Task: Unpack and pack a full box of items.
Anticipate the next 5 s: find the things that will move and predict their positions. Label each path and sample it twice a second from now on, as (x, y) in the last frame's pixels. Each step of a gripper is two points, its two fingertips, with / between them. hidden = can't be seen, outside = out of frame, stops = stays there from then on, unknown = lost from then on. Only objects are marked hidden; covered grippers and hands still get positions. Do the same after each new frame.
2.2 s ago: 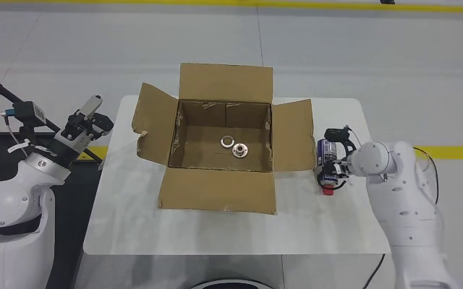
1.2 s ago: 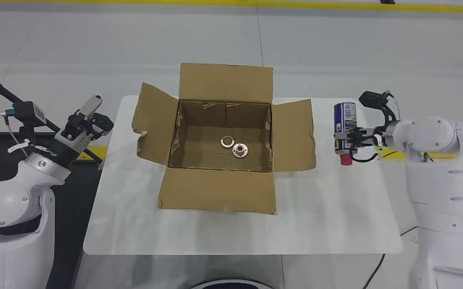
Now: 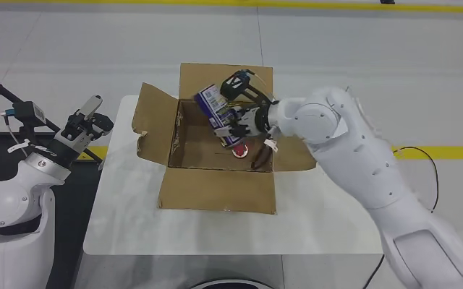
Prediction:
blue spray can with red cap: (221, 119) (216, 121) (209, 130) (212, 144) (212, 148) stops
robot's left gripper: (105, 119)/(97, 97) (105, 119)/(97, 97) (105, 119)/(97, 97) (105, 119)/(97, 97) (105, 119)/(97, 97) (100, 119)/(94, 98) (122, 129)/(122, 111) (142, 130)/(145, 115) (163, 137)/(170, 125) (180, 146)/(191, 136) (185, 148)/(198, 138)
robot's right gripper: (216, 131)/(230, 118) (210, 133)/(224, 120) (205, 142)/(218, 129) (209, 153)/(221, 142) (207, 160)/(225, 143) (201, 147)/(226, 122) (206, 138)/(232, 107) (223, 152)/(246, 116) (257, 135)/(281, 109) (316, 137)/(325, 131) (307, 142)/(308, 140)

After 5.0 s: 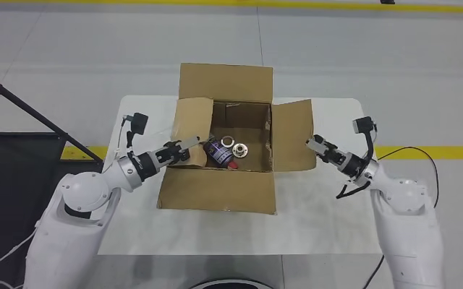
robot's left gripper: (185, 148)/(198, 138) (184, 150)/(198, 140) (184, 151)/(198, 139) (169, 140)/(179, 125) (152, 157)/(157, 146) (152, 192)/(162, 193) (163, 201)/(162, 203) (165, 188)/(158, 182) (169, 179)/(163, 167) (170, 172)/(164, 158) (171, 160)/(164, 141)
robot's right gripper: (307, 142)/(308, 140) (293, 139)/(285, 128) (242, 143)/(245, 131) (229, 147)/(238, 136) (230, 146)/(239, 136) (229, 144)/(239, 134) (256, 119)/(263, 114) (271, 110)/(277, 108) (275, 131)/(278, 134) (272, 133)/(270, 135) (288, 116)/(287, 122)

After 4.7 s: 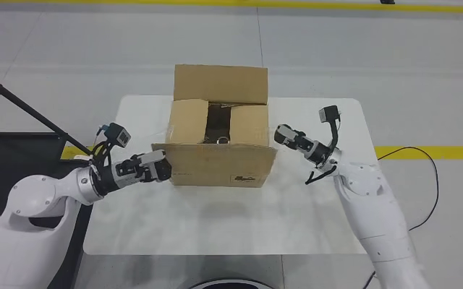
robot's left gripper: (170, 168)/(162, 152) (173, 156)/(168, 136) (181, 151)/(179, 131) (182, 148)/(181, 127) (183, 146)/(181, 126) (182, 147)/(181, 125) (182, 147)/(181, 126) (182, 148)/(182, 127) (181, 148)/(181, 126) (184, 145)/(188, 124) (183, 142)/(186, 121)
robot's right gripper: (278, 127)/(276, 130) (288, 116)/(287, 122) (288, 102)/(288, 111) (278, 83)/(282, 92) (257, 77)/(270, 87) (257, 75)/(265, 84) (268, 73)/(268, 78) (271, 79)/(262, 84) (272, 91)/(260, 100) (261, 99)/(253, 111) (255, 112)/(249, 126)

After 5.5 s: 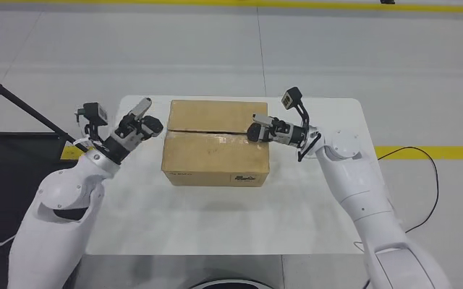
robot's left gripper: (157, 122)/(148, 99) (128, 112)/(109, 88) (129, 117)/(109, 91) (134, 166)/(118, 140) (145, 163)/(129, 136) (141, 140)/(118, 116) (126, 115)/(99, 93) (124, 99)/(94, 78) (136, 90)/(105, 68) (148, 84)/(120, 62) (170, 86)/(147, 63)
robot's right gripper: (254, 115)/(248, 132) (253, 114)/(247, 132) (253, 114)/(247, 132) (253, 114)/(247, 132) (253, 114)/(247, 132) (253, 114)/(247, 132) (253, 114)/(247, 132) (253, 116)/(246, 134) (250, 114)/(245, 132) (260, 109)/(250, 125) (279, 108)/(265, 122)

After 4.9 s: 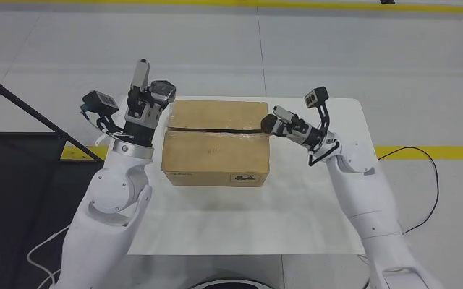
robot's left gripper: (166, 85)/(142, 62) (185, 88)/(164, 66) (200, 92)/(179, 69) (212, 98)/(194, 74) (224, 99)/(209, 74) (237, 100)/(227, 75) (250, 105)/(244, 80) (250, 97)/(240, 72) (215, 105)/(195, 74) (218, 148)/(226, 131) (224, 147)/(235, 130)
robot's right gripper: (275, 107)/(262, 122) (289, 113)/(273, 126) (297, 116)/(280, 128) (303, 118)/(285, 130) (312, 122)/(291, 133) (320, 124)/(298, 135) (326, 126)/(303, 137) (326, 131)/(301, 136) (322, 136)/(297, 138) stops

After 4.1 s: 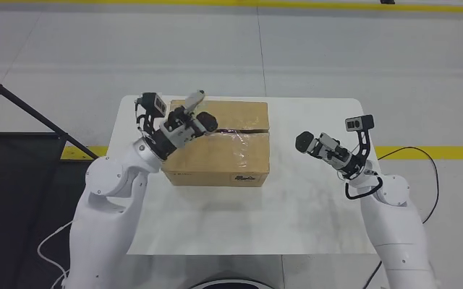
robot's left gripper: (213, 120)/(200, 91) (220, 149)/(229, 132) (224, 146)/(236, 130) (233, 141)/(243, 122) (248, 134)/(257, 111) (264, 128)/(270, 101) (201, 91)/(195, 63) (147, 116)/(138, 91) (157, 128)/(150, 103) (161, 133)/(154, 108) (163, 135)/(153, 110)
robot's right gripper: (322, 135)/(296, 138) (322, 134)/(296, 137) (326, 135)/(299, 138) (329, 136)/(301, 139) (331, 138)/(304, 140) (333, 139)/(305, 141) (306, 111)/(281, 119) (252, 106)/(240, 123) (257, 108)/(248, 127) (238, 114)/(233, 132) (210, 112)/(215, 130)

